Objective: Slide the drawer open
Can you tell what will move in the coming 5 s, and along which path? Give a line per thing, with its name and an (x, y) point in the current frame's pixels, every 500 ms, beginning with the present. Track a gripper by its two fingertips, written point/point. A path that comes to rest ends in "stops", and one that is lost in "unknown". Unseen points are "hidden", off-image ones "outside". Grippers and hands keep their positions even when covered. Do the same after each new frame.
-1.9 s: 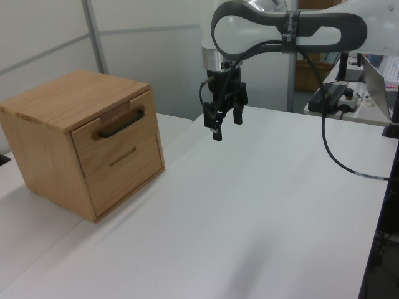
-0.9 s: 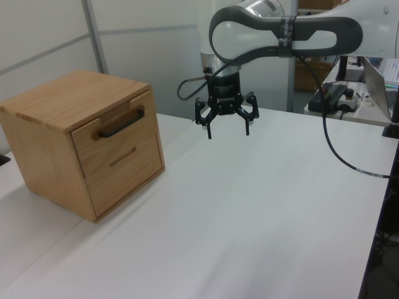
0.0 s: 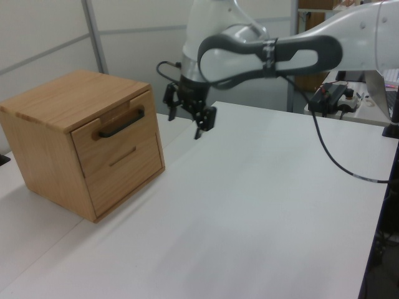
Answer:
wooden drawer with black handle: (92, 124) (92, 124) (92, 124) (92, 124) (92, 124) (93, 124) (97, 126) (104, 128) (111, 131) (119, 134) (126, 136)
gripper: (195, 137)/(172, 120) (155, 141)/(137, 117) (141, 143)/(127, 118) (130, 133)/(120, 110) (128, 127)/(124, 120) (128, 127)/(125, 122) (134, 129)/(131, 124) (143, 132)/(140, 127) (153, 135)/(149, 131) (162, 140)/(158, 136) (173, 142)/(169, 138)

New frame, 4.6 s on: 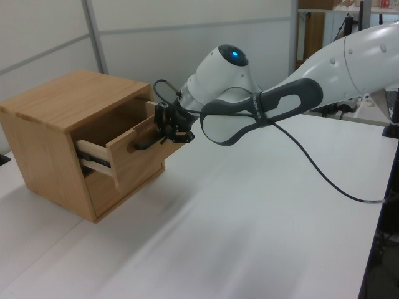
wooden drawer with black handle: (120, 134) (128, 137) (137, 140) (144, 143) stops
gripper: (163, 141)/(159, 137) (175, 142)/(171, 138) (189, 143)/(184, 139) (203, 145)/(197, 143) (203, 139)/(199, 138) (215, 132)/(196, 124) (237, 136)/(202, 135) (238, 134)/(206, 141) (242, 134)/(220, 149) (244, 136)/(224, 153) (243, 135)/(223, 151)

